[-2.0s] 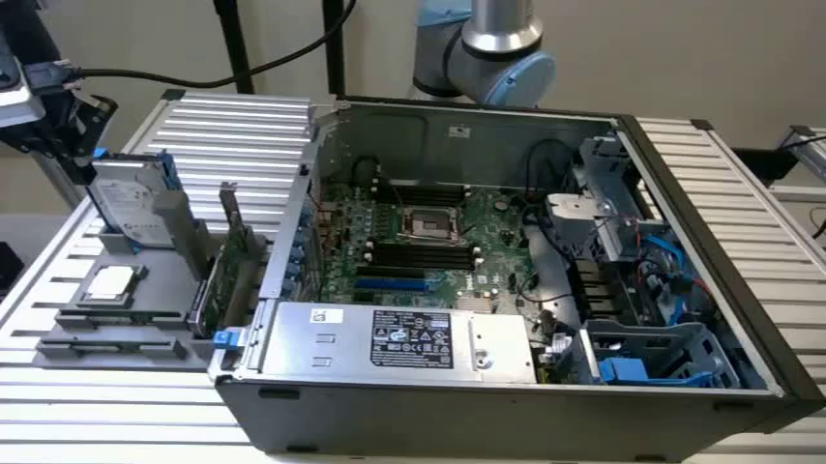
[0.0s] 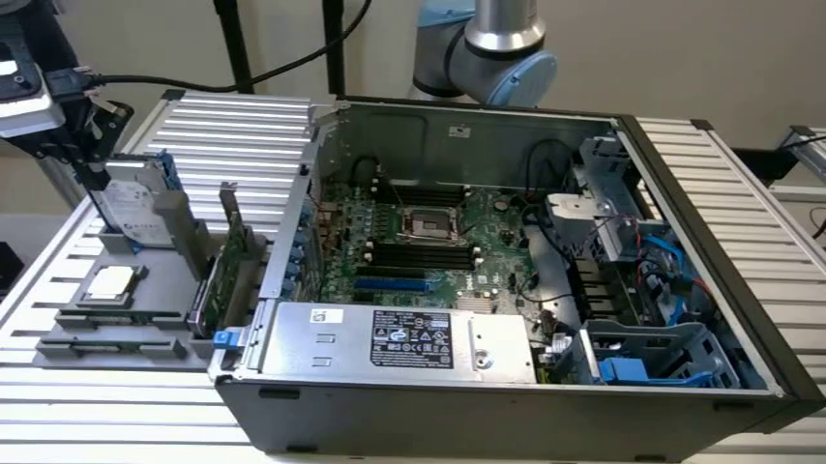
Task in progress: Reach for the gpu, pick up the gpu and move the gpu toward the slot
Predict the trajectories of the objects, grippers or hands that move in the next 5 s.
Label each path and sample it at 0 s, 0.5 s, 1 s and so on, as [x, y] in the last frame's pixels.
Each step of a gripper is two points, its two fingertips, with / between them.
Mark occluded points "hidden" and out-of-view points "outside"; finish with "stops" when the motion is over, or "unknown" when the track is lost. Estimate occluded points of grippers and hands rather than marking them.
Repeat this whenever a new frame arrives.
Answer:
black two-finger gripper: [92, 189]/[103, 187] [110, 196]/[122, 193] [130, 203]/[141, 200] [150, 210]/[161, 208] [160, 214]/[172, 211] [171, 218]/[183, 215] [182, 222]/[194, 219] [182, 222]/[194, 219] [182, 222]/[194, 219] [183, 227]/[199, 224] [184, 231]/[204, 229]

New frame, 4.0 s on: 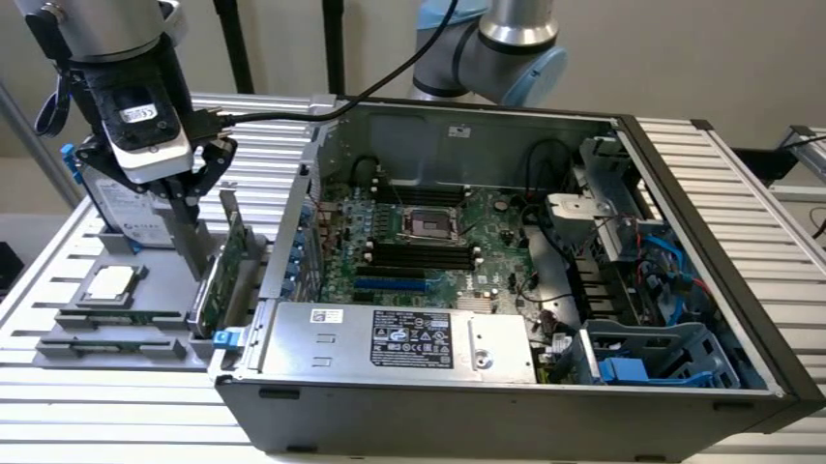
black two-finger gripper: [182, 222]/[194, 219] [183, 227]/[199, 224] [184, 231]/[204, 229] [185, 236]/[209, 234] [186, 241]/[214, 238] [190, 246]/[218, 244] [194, 251]/[222, 249] [198, 257]/[226, 254] [202, 262]/[230, 259] [204, 266]/[232, 263] [207, 270]/[234, 267]

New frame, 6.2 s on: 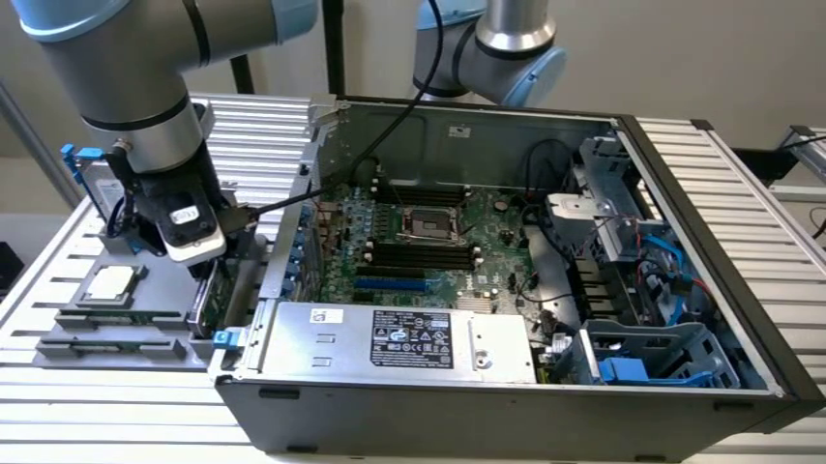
green graphics card: [219, 277] [219, 277] [219, 277] [219, 277] [219, 277] [217, 275] [213, 271] [209, 264] [204, 253] [199, 242] [199, 231]
black two-finger gripper: [210, 276]/[237, 273] [214, 276]/[233, 274] [217, 276]/[230, 275] [217, 276]/[229, 275] [217, 276]/[227, 275] [215, 273]/[225, 272] [211, 268]/[222, 266] [206, 260]/[218, 259] [201, 247]/[213, 246] [196, 235]/[208, 233] [196, 220]/[207, 219]

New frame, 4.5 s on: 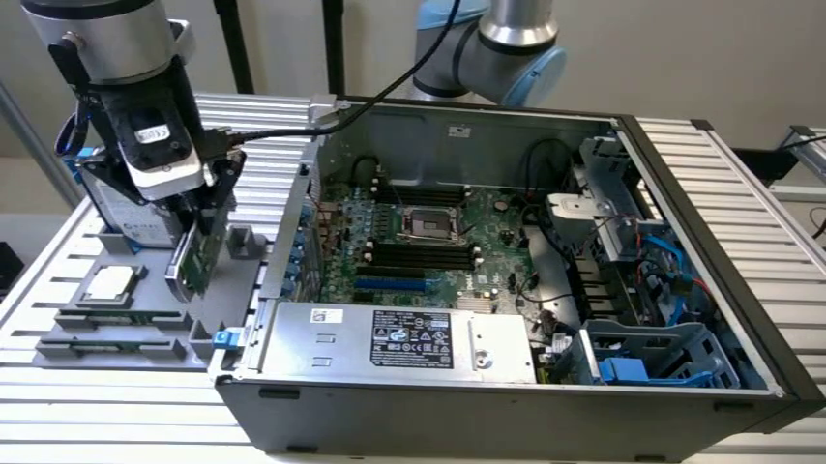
green graphics card: [199, 242] [199, 231] [199, 220] [212, 205] [228, 189] [252, 177] [276, 168] [302, 168] [327, 170] [355, 171] [384, 173]
black two-finger gripper: [196, 235]/[208, 233] [196, 220]/[207, 219] [195, 206]/[206, 205] [208, 190]/[220, 189] [225, 171]/[239, 170] [249, 156]/[264, 156] [274, 146]/[290, 147] [299, 146]/[316, 147] [324, 147]/[342, 148] [351, 149]/[369, 150] [377, 151]/[395, 152]

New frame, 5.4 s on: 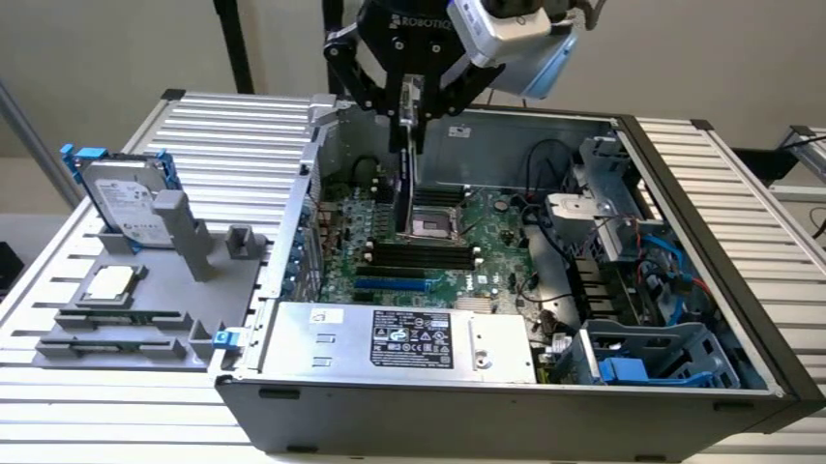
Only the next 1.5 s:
green graphics card: [407, 174] [431, 178] [447, 180] [458, 182]
black two-finger gripper: [399, 152]/[417, 153] [424, 156]/[442, 157] [440, 158]/[458, 160] [452, 159]/[470, 161]

